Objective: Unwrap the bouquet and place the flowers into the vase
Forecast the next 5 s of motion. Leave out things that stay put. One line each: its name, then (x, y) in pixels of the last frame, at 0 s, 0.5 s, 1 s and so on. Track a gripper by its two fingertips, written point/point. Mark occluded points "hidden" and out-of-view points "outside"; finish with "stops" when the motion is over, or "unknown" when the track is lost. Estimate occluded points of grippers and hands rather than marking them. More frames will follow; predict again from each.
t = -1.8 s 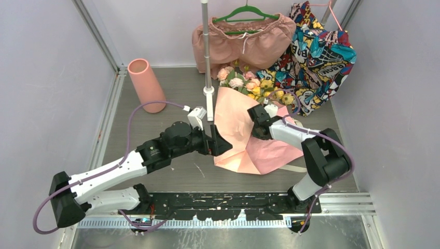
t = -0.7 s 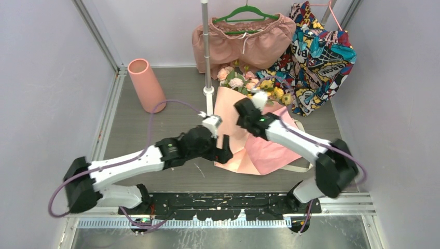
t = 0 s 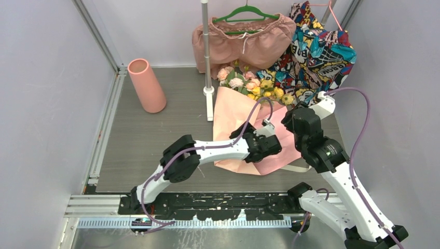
pink wrapping paper: (254, 135) (254, 135) (251, 135) (248, 135) (245, 134) (241, 133) (239, 133) (238, 134) (238, 135) (239, 131) (239, 128)
robot's left gripper: (233, 133)/(246, 145) (237, 135)/(237, 135) (215, 127)/(216, 128) (181, 136)/(196, 140) (165, 146)/(186, 146) (172, 141)/(193, 140) (175, 140)/(196, 140) (188, 124)/(208, 123) (196, 136)/(215, 136) (201, 133)/(220, 132) (203, 131)/(222, 130)
robot's right gripper: (288, 113)/(296, 117) (287, 116)/(295, 120) (264, 121)/(273, 124) (252, 122)/(260, 125) (238, 138)/(247, 140) (225, 150)/(233, 150) (213, 163)/(223, 162) (246, 132)/(256, 135) (250, 144)/(254, 144) (248, 133)/(249, 134) (248, 128)/(248, 128)

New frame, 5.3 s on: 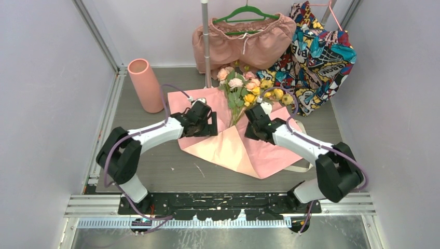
pink wrapping paper: (238, 133) (238, 133) (235, 137) (234, 140) stops
robot's left gripper: (197, 134)/(216, 133) (194, 128)/(214, 126) (192, 128)/(212, 126) (192, 129)/(211, 127) (188, 133)/(207, 131) (186, 144)/(204, 142) (183, 150)/(202, 148) (182, 151)/(201, 150) (182, 152)/(201, 150) (183, 152)/(202, 150) (190, 142)/(207, 140)
robot's right gripper: (248, 135)/(249, 135) (240, 148)/(240, 148) (220, 173)/(220, 173) (214, 183)/(214, 183) (226, 144)/(231, 144) (244, 113)/(253, 114) (233, 107)/(236, 108) (231, 112)/(234, 112) (231, 116)/(231, 116) (229, 113)/(230, 113) (231, 112)/(231, 112)

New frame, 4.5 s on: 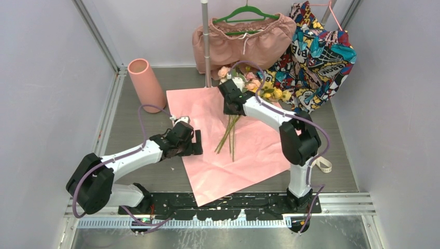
peach rose stem: (229, 98) (227, 95) (226, 95) (226, 99) (229, 99) (225, 92) (216, 74) (208, 58) hidden hidden hidden
robot's left gripper: (183, 152)/(202, 150) (193, 139)/(209, 137) (226, 121)/(232, 117) (227, 111)/(231, 109) (231, 112)/(235, 109) (237, 101)/(238, 99) (236, 103)/(237, 103) (205, 71)/(206, 71) (141, 36)/(142, 36) outside (132, 9)/(133, 9)
robot's right gripper: (229, 111)/(229, 111) (231, 114)/(231, 114) (233, 121)/(233, 121) (235, 123)/(235, 123) (237, 124)/(237, 124) (236, 125)/(236, 125) (236, 125)/(236, 125) (240, 124)/(257, 121) (239, 129)/(257, 125) (240, 135)/(257, 131) (244, 135)/(261, 132)

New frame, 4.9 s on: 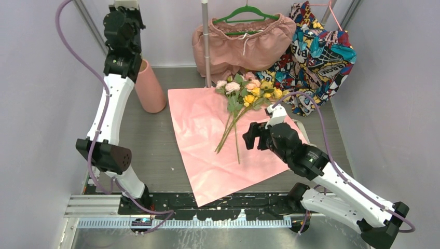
pale pink rose stem: (233, 111) (233, 111) (233, 111) (233, 111) (233, 111) (233, 109) (228, 98) (224, 91) (225, 93) (221, 86) (178, 43)
robot's left gripper: (129, 4)/(130, 4) (124, 25)/(141, 24) (110, 39)/(135, 33) (135, 58)/(157, 52) (179, 114)/(194, 113) (181, 121)/(196, 120) (198, 117)/(210, 114) (223, 94)/(227, 90) (227, 96)/(227, 96) (226, 92)/(227, 92) (173, 45)/(173, 45)
robot's right gripper: (244, 135)/(261, 132) (243, 140)/(260, 137) (244, 142)/(260, 139) (237, 127)/(246, 127) (234, 121)/(242, 121) (236, 130)/(236, 130) (229, 114)/(230, 114) (226, 123)/(226, 123) (229, 123)/(230, 123) (230, 120)/(242, 118) (243, 120)/(255, 119)

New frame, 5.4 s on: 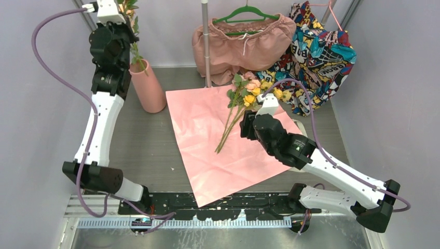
pale pink rose stem: (131, 17) (111, 11) (111, 16) (115, 26) (119, 40) (124, 54) stops
pink rose stem: (240, 102) (240, 102) (240, 102) (240, 102) (240, 102) (240, 102) (240, 102) (233, 101) (226, 99) (220, 96) (215, 91)
robot's left gripper: (127, 17)/(128, 17) (103, 3)/(104, 3) (103, 2)/(104, 2) (120, 27)/(121, 27) (118, 49)/(133, 43) (96, 39)/(118, 28) (122, 53)/(140, 45) (174, 90)/(190, 89) (177, 106)/(194, 106) (193, 108)/(206, 107) (206, 96)/(210, 94)
robot's right gripper: (241, 123)/(253, 122) (241, 124)/(253, 123) (240, 127)/(252, 126) (241, 131)/(253, 129) (240, 132)/(251, 130) (239, 128)/(250, 128) (227, 118)/(237, 118) (224, 118)/(232, 118) (226, 119)/(226, 119) (213, 112)/(213, 112) (213, 122)/(214, 122)

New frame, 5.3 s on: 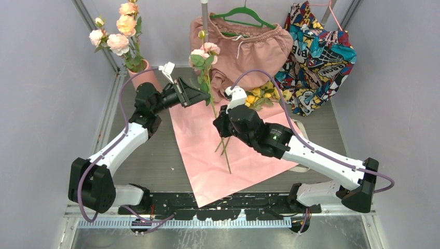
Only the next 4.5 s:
pink rose stem: (211, 88) (215, 90) (180, 65) (125, 24) (117, 21) (119, 30) (122, 40) (124, 47) stops
robot's left gripper: (209, 95)/(210, 95) (216, 97)/(216, 97) (192, 68)/(192, 68) (122, 29)/(123, 29) (103, 5)/(103, 5) (103, 14)/(104, 14) (118, 52)/(133, 46) (106, 44)/(128, 34) (149, 91)/(166, 85) (175, 116)/(192, 114)
robot's right gripper: (215, 122)/(215, 122) (218, 124)/(218, 124) (221, 122)/(240, 118) (223, 124)/(243, 120) (221, 127)/(241, 123) (218, 129)/(237, 125) (217, 131)/(236, 127) (221, 127)/(239, 125) (227, 122)/(241, 122) (221, 125)/(234, 126)

